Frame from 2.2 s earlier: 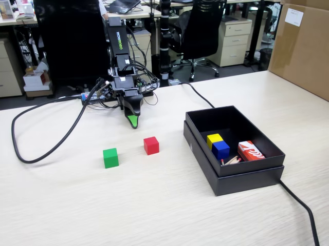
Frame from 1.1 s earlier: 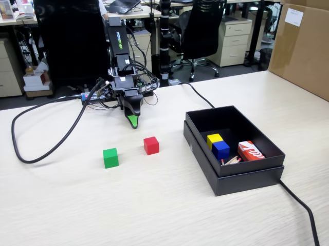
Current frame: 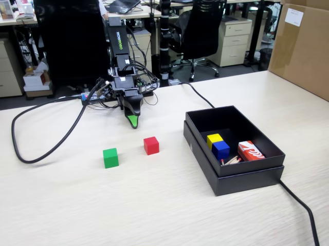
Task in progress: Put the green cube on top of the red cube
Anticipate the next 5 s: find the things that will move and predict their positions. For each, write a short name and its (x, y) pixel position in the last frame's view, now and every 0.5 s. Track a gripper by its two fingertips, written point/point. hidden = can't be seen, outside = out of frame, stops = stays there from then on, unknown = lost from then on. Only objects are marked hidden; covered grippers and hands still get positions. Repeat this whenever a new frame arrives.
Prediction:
green cube: (111, 158) (111, 158) (111, 158) (111, 158) (111, 158) (111, 158) (111, 157) (115, 139) (127, 132) (141, 128) (147, 128)
black robot gripper: (136, 127)/(134, 128) (134, 124)/(132, 126) (116, 125)/(113, 126) (108, 145)/(108, 142) (110, 161)/(109, 153) (112, 168)/(109, 157) (110, 166)/(109, 156) (114, 149)/(114, 140) (126, 142)/(126, 133) (140, 138)/(139, 129) (146, 138)/(145, 129)

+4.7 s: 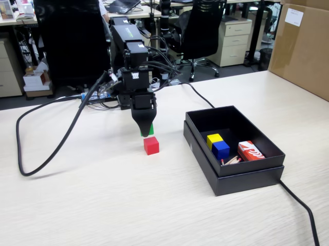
green cube: (147, 127) (148, 129) (149, 131) (150, 133) (150, 133) (150, 134) (151, 135) stops
black robot gripper: (145, 136)/(144, 128) (146, 138)/(145, 130) (147, 140)/(146, 132) (149, 142)/(147, 134) (149, 142)/(147, 134) (149, 143)/(148, 134) (150, 144)/(148, 135) (146, 130)/(143, 125) (143, 115)/(138, 115) (140, 106)/(134, 109) (137, 117)/(133, 119)

